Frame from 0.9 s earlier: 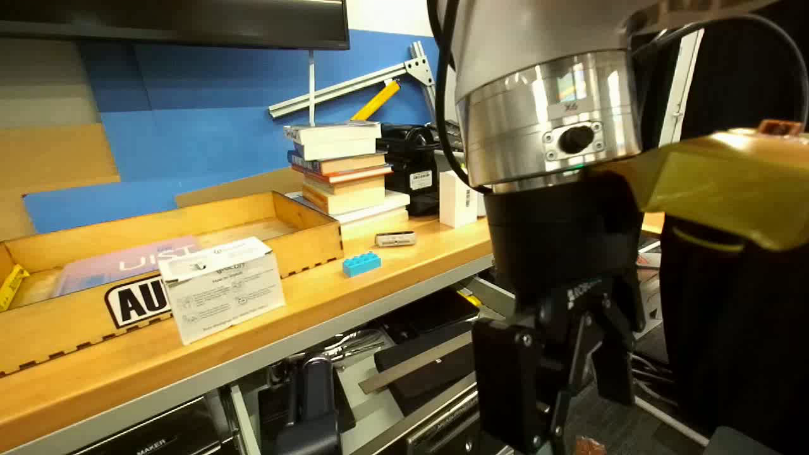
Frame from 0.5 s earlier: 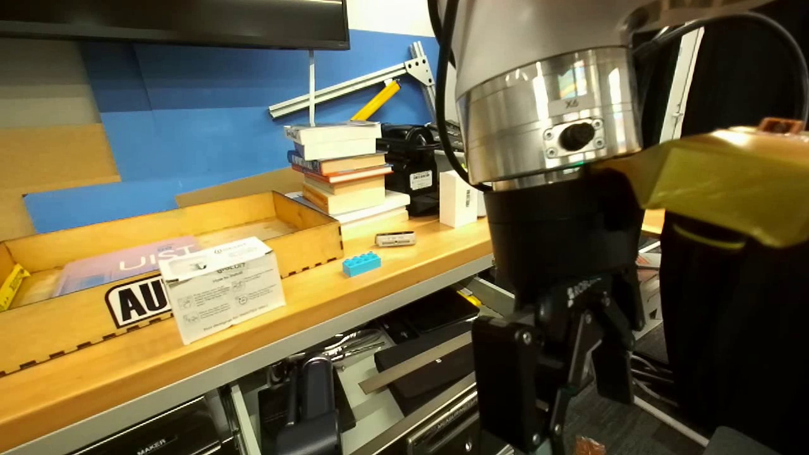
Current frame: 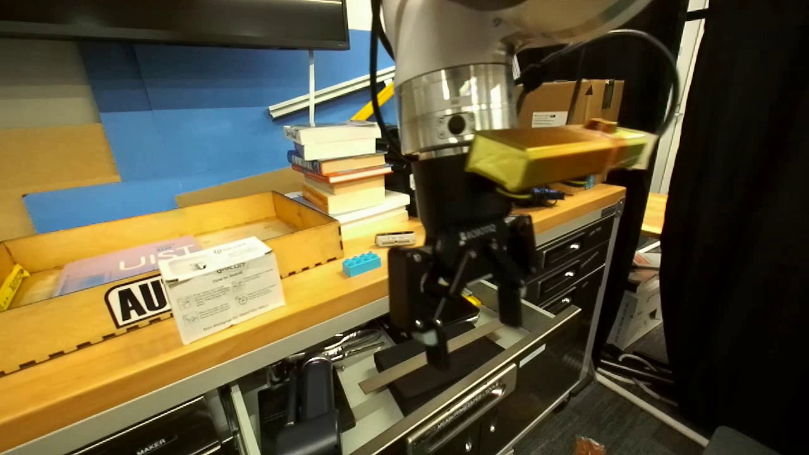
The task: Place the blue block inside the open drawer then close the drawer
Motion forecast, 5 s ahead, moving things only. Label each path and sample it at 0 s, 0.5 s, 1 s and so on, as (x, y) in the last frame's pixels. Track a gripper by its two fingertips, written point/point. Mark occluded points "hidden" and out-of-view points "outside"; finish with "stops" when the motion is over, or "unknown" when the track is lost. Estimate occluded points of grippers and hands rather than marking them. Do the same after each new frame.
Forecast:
blue block: (362, 264) (362, 264) (362, 264) (362, 264) (362, 264) (362, 264) (366, 266) (387, 288) (404, 341) (409, 363) (412, 369)
gripper: (509, 322)/(444, 362) (405, 276)/(345, 292) (375, 252)/(328, 269) (361, 237)/(318, 254) (375, 242)/(333, 257) (383, 251)/(340, 264) (384, 265)/(351, 276) (406, 286)/(369, 297) (426, 341)/(386, 353) (452, 351)/(397, 366) (521, 392)/(460, 409)

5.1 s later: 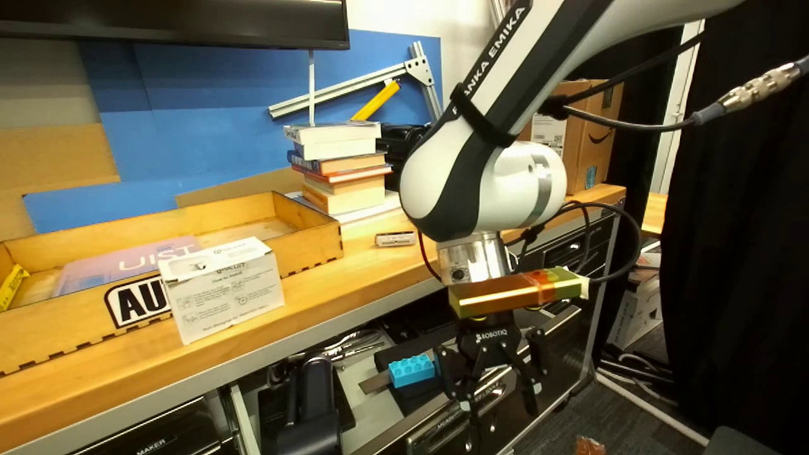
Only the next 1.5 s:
metal drawer with black front: (411, 379) (399, 375) (381, 372) (360, 369)
gripper: (532, 411)/(478, 427) (494, 432)/(477, 437) (411, 404)/(410, 404) (363, 372)/(362, 372)

